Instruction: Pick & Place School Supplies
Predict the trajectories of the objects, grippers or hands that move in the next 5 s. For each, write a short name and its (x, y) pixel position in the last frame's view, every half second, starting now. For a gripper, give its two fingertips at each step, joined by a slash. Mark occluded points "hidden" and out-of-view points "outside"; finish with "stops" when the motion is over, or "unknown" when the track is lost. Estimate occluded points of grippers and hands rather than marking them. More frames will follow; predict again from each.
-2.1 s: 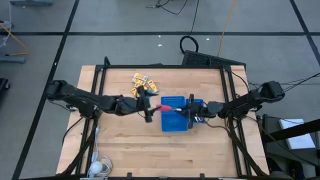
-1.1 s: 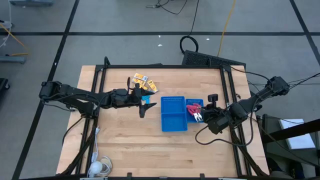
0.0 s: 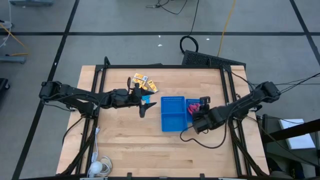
robot's left gripper: (155, 93)/(157, 103) (155, 94)/(157, 103) (155, 94)/(157, 103) (154, 94)/(157, 103) (151, 97)/(155, 104) (139, 92)/(145, 96) (131, 91)/(139, 93) (140, 89)/(147, 92) (140, 98)/(146, 101) (128, 104)/(135, 107) (123, 102)/(130, 106)
robot's right gripper: (200, 108)/(200, 107) (199, 111)/(199, 109) (199, 121)/(198, 116) (195, 127)/(194, 122) (193, 123)/(191, 117) (197, 112)/(197, 107) (196, 110)/(196, 101) stops

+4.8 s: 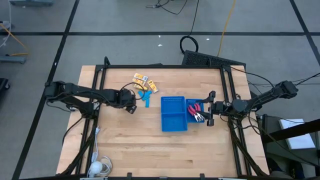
yellow glue pack: (136, 93) (135, 94) (139, 96) (144, 97) (149, 98) (154, 97) (160, 96) (164, 96) (165, 99) (168, 102) (173, 103)
robot's left gripper: (123, 100)/(130, 105) (122, 105)/(129, 109) (124, 107)/(129, 111) (129, 105)/(132, 108) (146, 94)/(146, 98) (154, 92)/(155, 95) (158, 91)/(158, 94) (162, 91)/(162, 94) (162, 93)/(162, 96) (163, 99)/(164, 103) (163, 94)/(164, 100)
robot's right gripper: (195, 110)/(196, 102) (195, 110)/(196, 102) (195, 110)/(196, 102) (195, 110)/(195, 102) (183, 107)/(185, 100) (167, 103)/(169, 97) (164, 101)/(166, 96) (164, 101)/(166, 96) (165, 99)/(166, 98) (170, 103)/(170, 101) (177, 104)/(178, 103)

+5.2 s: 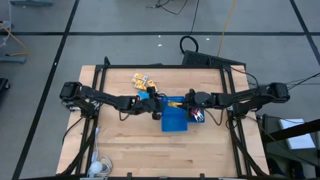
yellow glue pack: (141, 77) (141, 77) (141, 77) (141, 77) (141, 77) hidden hidden hidden hidden (134, 83) (134, 83)
small blue eraser: (141, 94) hidden (141, 94) (141, 94) (141, 94) (141, 94) (141, 94) (140, 96) (139, 98) (138, 100) (138, 100)
robot's left gripper: (165, 96)/(166, 102) (166, 98)/(166, 105) (156, 91)/(157, 97) (156, 93)/(157, 99) (138, 80)/(142, 84) (136, 79)/(141, 81) (138, 77)/(142, 80) (130, 85)/(134, 88) (127, 92)/(128, 97) (126, 96)/(127, 101) (128, 95)/(129, 100)

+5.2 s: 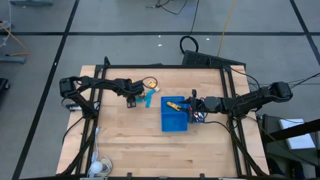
yellow glue pack: hidden hidden (145, 93) (144, 93) (144, 93) (151, 97) (159, 100) (168, 103) (173, 106) (173, 110) (173, 110)
robot's left gripper: (132, 93)/(132, 98) (135, 91)/(136, 97) (141, 90)/(141, 95) (142, 92)/(142, 97) (141, 92)/(142, 94) (146, 92)/(146, 94) (157, 102)/(158, 104) (166, 104)/(166, 106) (169, 105)/(170, 108) (166, 101)/(166, 106) (155, 79)/(157, 85)
robot's right gripper: (177, 107)/(177, 103) (177, 107)/(178, 103) (177, 107)/(178, 103) (177, 107)/(178, 103) (177, 107)/(178, 103) (179, 106)/(179, 102) (190, 105)/(191, 100) stops

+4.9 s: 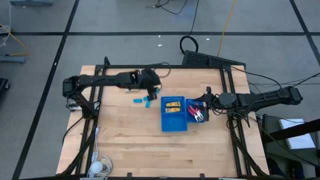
yellow glue pack: (155, 85) (155, 85) (155, 86) (155, 86) (159, 89) (165, 96) (173, 102) (173, 102) (173, 103) (174, 106) (174, 106)
robot's left gripper: (157, 82)/(158, 87) (153, 79)/(154, 88) (152, 81)/(153, 89) (151, 85)/(152, 91) (151, 86)/(152, 89) (154, 88)/(154, 92) (168, 100)/(169, 105) (169, 101)/(169, 105) (169, 100)/(169, 106) (155, 92)/(156, 101) (130, 86)/(134, 92)

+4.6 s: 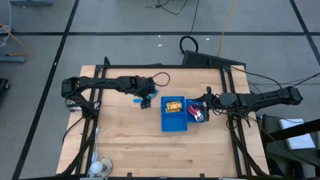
yellow glue pack: hidden (132, 89) (134, 89) (135, 89) (135, 90) (135, 90) (135, 90) (136, 90) (143, 92) (154, 95) (163, 100)
robot's left gripper: (149, 90)/(151, 99) (128, 84)/(131, 91) (130, 89)/(132, 96) (130, 89)/(133, 95) (131, 89)/(134, 96) (131, 90)/(134, 97) (131, 91)/(134, 97) (133, 91)/(135, 95) (136, 91)/(138, 95) (150, 94)/(150, 99) (161, 99)/(161, 104)

